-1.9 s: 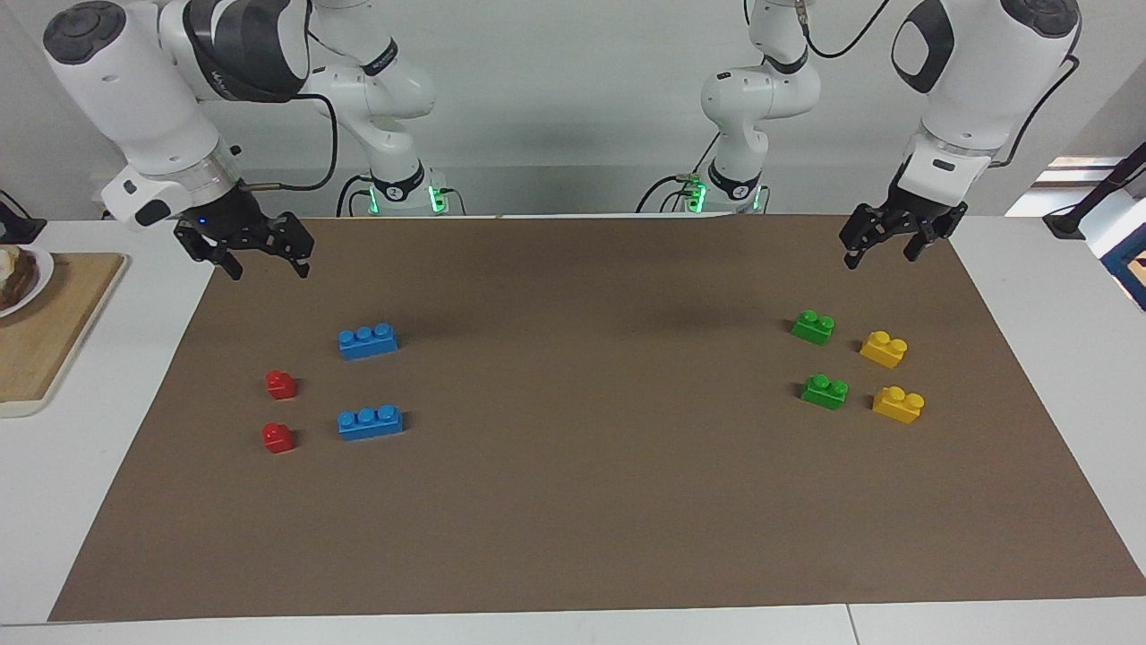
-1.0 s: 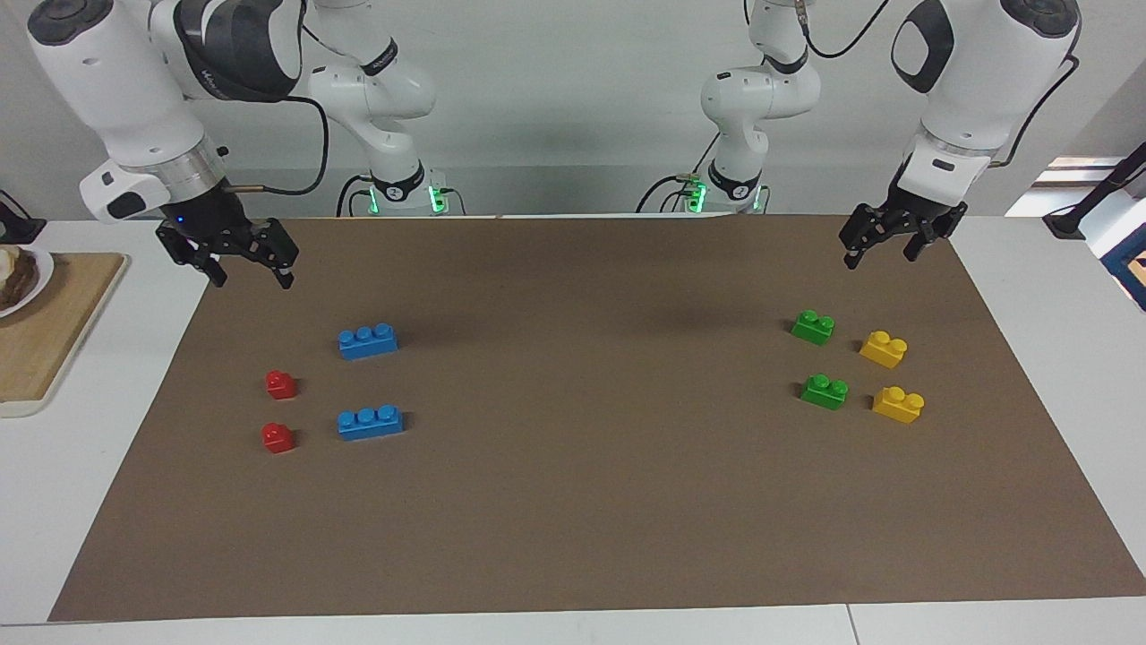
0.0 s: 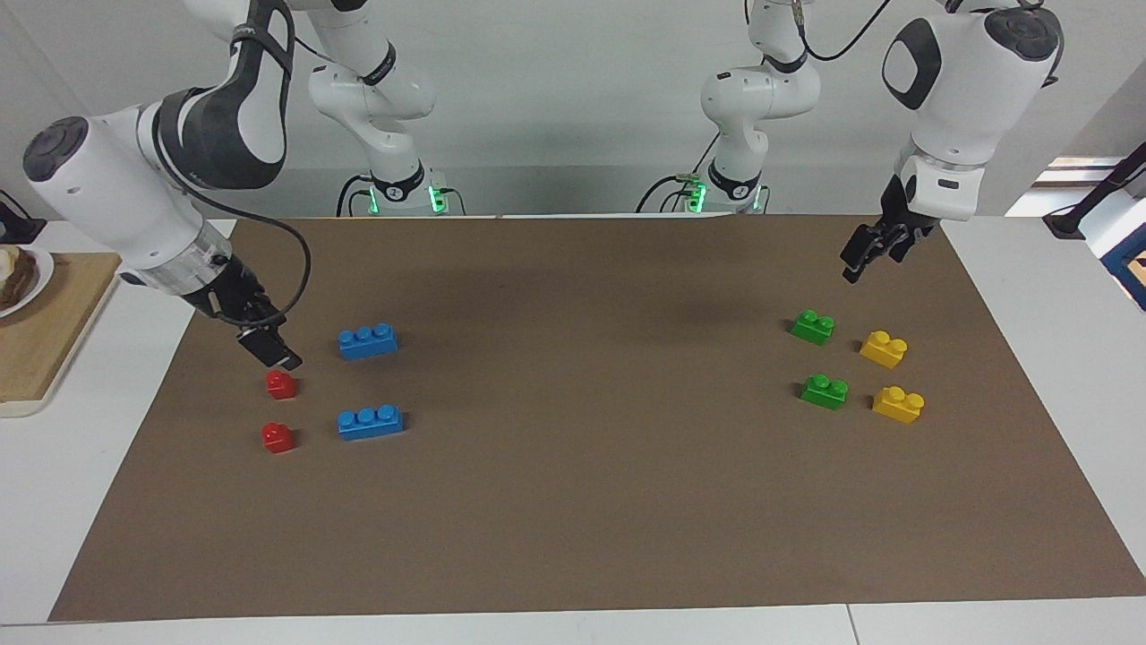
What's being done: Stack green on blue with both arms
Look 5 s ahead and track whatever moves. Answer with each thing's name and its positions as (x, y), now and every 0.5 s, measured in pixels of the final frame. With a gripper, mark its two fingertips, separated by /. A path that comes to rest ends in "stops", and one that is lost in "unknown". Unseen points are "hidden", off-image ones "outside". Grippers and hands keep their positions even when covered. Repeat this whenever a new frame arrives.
long blue brick: (371, 423) (371, 423) (371, 423) (371, 423) (371, 423) (371, 423) (381, 421) (442, 412) (499, 399) (545, 394) (557, 391)
green brick: (825, 391) (825, 391) (825, 391) (825, 391) (825, 391) (825, 391) (825, 394) (829, 390) (782, 354) (709, 337) (695, 336)
robot's left gripper: (854, 278)/(896, 258) (849, 311)/(870, 279) (849, 372)/(855, 334) (857, 399)/(856, 360) (849, 417)/(844, 378) (845, 418)/(840, 380) (840, 410)/(837, 396) (847, 408)/(845, 392) (800, 371)/(797, 353) (728, 355)/(725, 337) (716, 351)/(713, 334)
robot's right gripper: (281, 326)/(296, 365) (306, 366)/(309, 413) (321, 393)/(323, 440) (336, 404)/(338, 451) (348, 407)/(350, 452) (353, 410)/(355, 449) (361, 422)/(362, 439) (427, 410)/(428, 428) (485, 397)/(486, 415) (527, 392)/(528, 410) (548, 389)/(549, 406)

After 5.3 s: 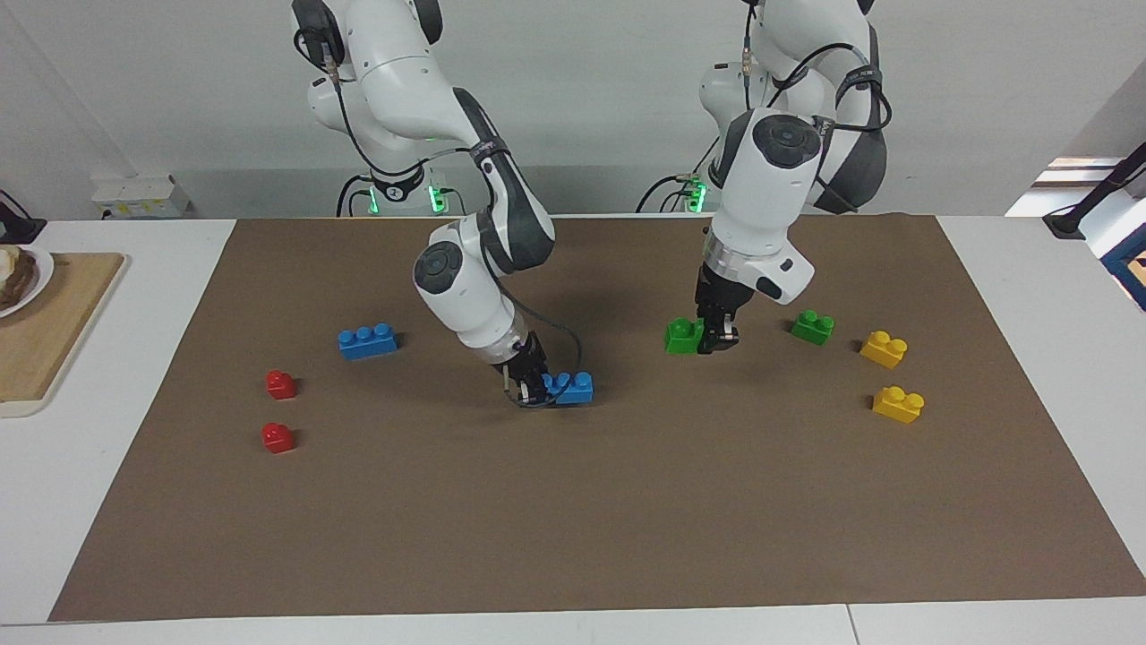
green brick: (686, 335) (653, 336) (627, 345) (603, 358) (586, 363) (574, 362) (571, 366) stops
robot's left gripper: (706, 352)/(701, 336) (674, 353)/(670, 337) (644, 362)/(641, 346) (614, 376)/(611, 361) (603, 378)/(601, 363) (589, 378)/(587, 363) (585, 387)/(584, 372) (583, 387)/(582, 373) (585, 391)/(586, 370) (617, 386)/(614, 347) (697, 376)/(692, 334)

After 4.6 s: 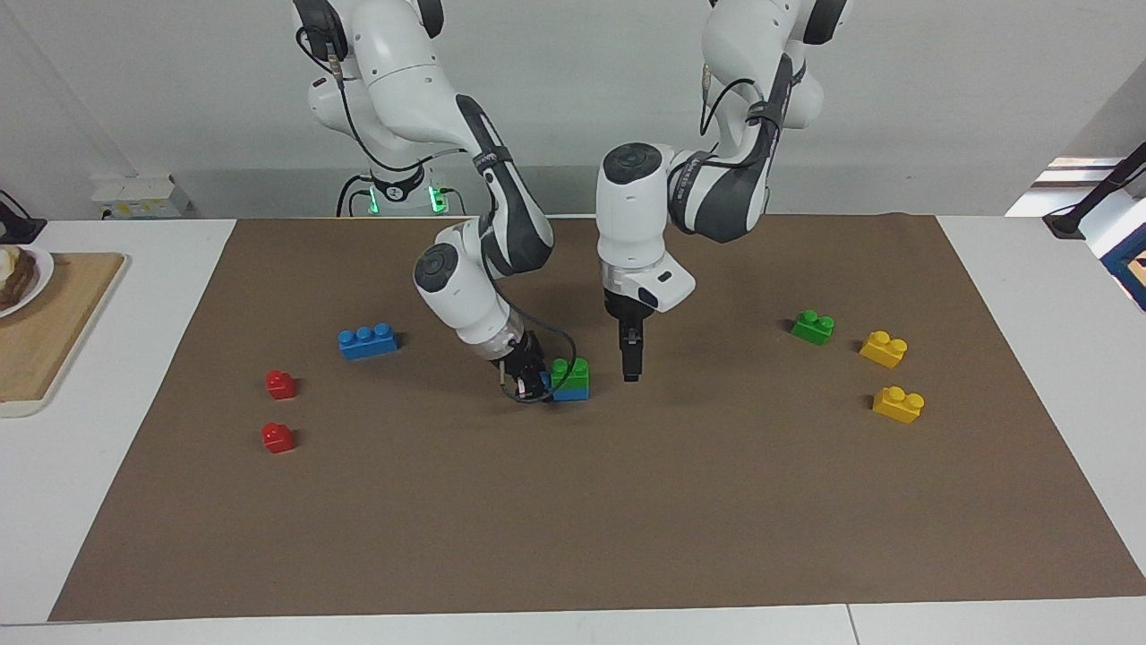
robot's left gripper: (633, 381)/(630, 341) (722, 379)/(716, 336) (804, 392)/(806, 347) (858, 386)/(887, 350) (876, 355)/(926, 335) (867, 300)/(921, 286) (864, 285)/(918, 272) (860, 281)/(915, 270) (852, 256)/(906, 246) stops
robot's right gripper: (549, 384)/(549, 400) (545, 376)/(544, 409) (530, 378)/(527, 418) (508, 381)/(509, 421) (450, 381)/(465, 421) (370, 359)/(404, 387) (287, 292)/(341, 301) (251, 257)/(313, 258) (237, 253)/(299, 254) stops

